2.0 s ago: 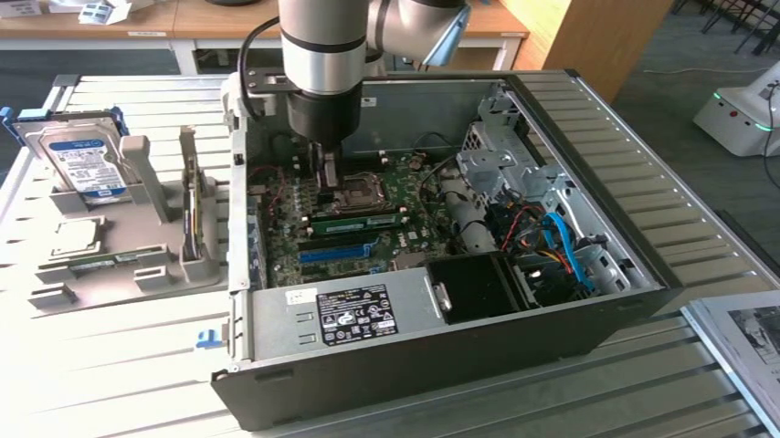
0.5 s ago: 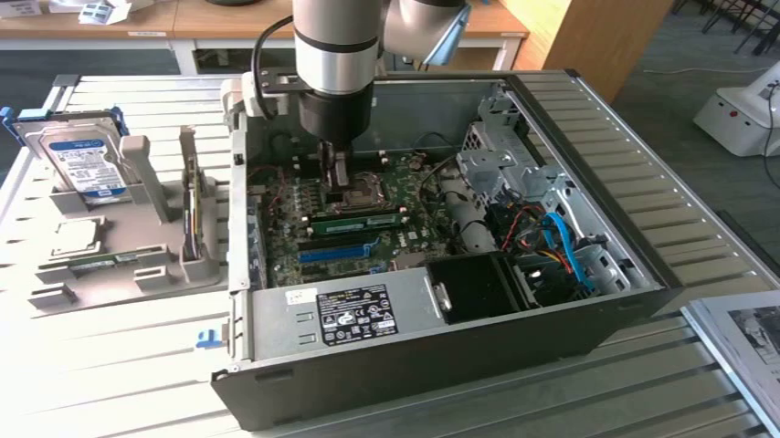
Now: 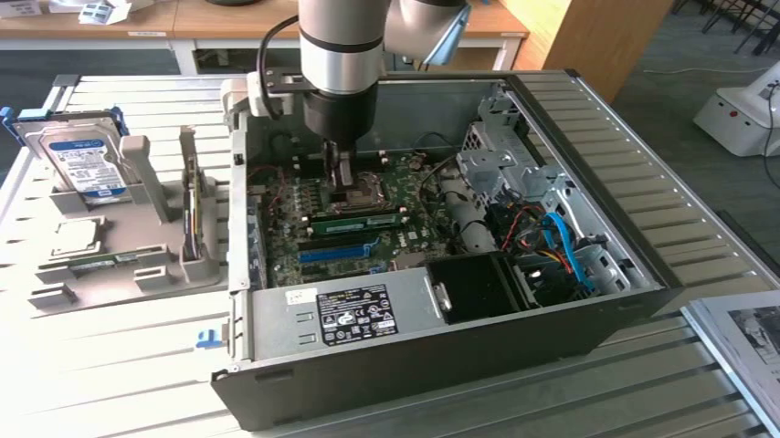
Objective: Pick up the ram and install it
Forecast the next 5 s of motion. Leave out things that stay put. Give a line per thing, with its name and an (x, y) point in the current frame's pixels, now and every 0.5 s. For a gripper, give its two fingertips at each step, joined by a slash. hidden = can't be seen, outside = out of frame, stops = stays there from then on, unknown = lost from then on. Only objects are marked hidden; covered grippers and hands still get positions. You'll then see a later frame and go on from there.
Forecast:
black robot gripper: (339, 201)/(338, 197) (342, 201)/(341, 197) (345, 201)/(345, 197) (350, 201)/(349, 197) (355, 200)/(355, 196) (357, 200)/(357, 196) stops

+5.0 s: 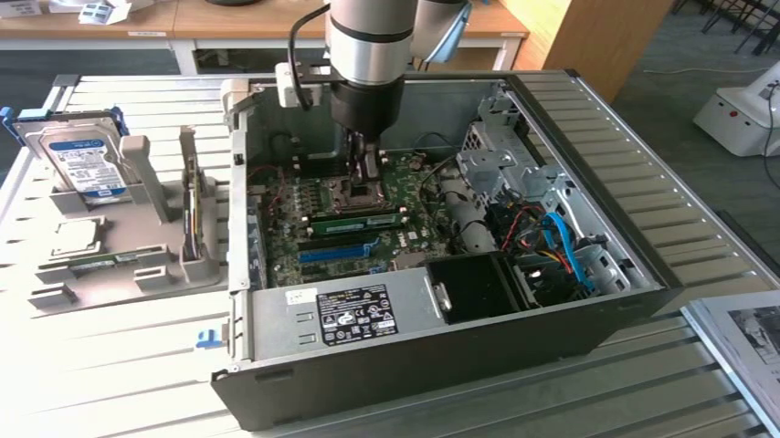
black robot gripper: (360, 195)/(358, 191) (360, 194)/(358, 190) (360, 192)/(358, 189) (360, 191)/(359, 187) (360, 189)/(360, 186) (360, 188)/(360, 184) (361, 186)/(360, 183) (361, 185)/(360, 181) (361, 183)/(361, 179) stops

